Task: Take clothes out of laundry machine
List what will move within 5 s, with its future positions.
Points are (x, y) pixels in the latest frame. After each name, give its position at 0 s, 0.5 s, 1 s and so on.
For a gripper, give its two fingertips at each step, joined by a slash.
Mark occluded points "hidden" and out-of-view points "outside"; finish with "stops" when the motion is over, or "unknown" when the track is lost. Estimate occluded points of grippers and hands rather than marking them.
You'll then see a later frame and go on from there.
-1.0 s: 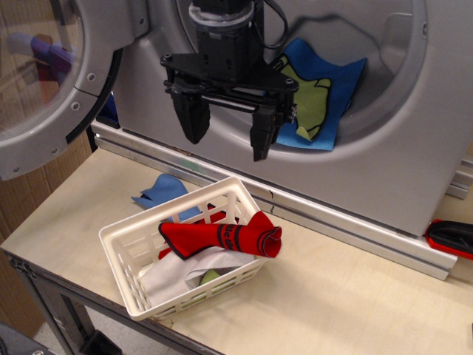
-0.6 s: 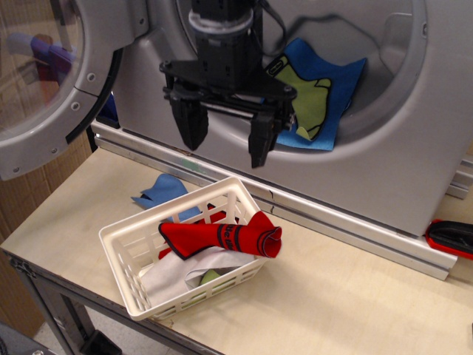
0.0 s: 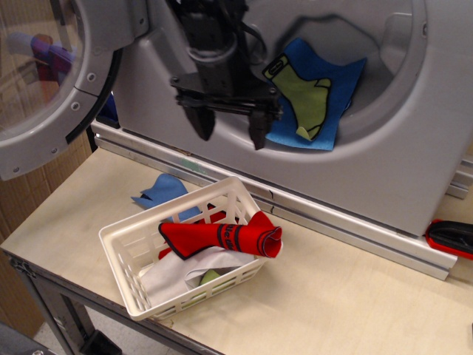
blue cloth: (309, 98) (309, 98) (309, 98) (309, 102) (308, 108) (301, 122) (265, 166) (229, 209) (194, 253) stops
green sock: (302, 97) (302, 97) (302, 97) (302, 101) (303, 107) (296, 121) (261, 162) (226, 204) (191, 246) (189, 247) (188, 248)
red sock with black stripes: (223, 237) (223, 237) (223, 237) (223, 237) (223, 237) (224, 238) (225, 241) (227, 243) stops
black robot gripper: (206, 141)/(259, 149) (234, 110)/(283, 119) (249, 107)/(295, 113) (259, 107)/(294, 111) (266, 110)/(286, 111) (264, 120)/(272, 120) (225, 164)/(235, 164) (187, 208)/(199, 208) (149, 252)/(162, 252) (133, 218)/(180, 213) (124, 198)/(191, 190)

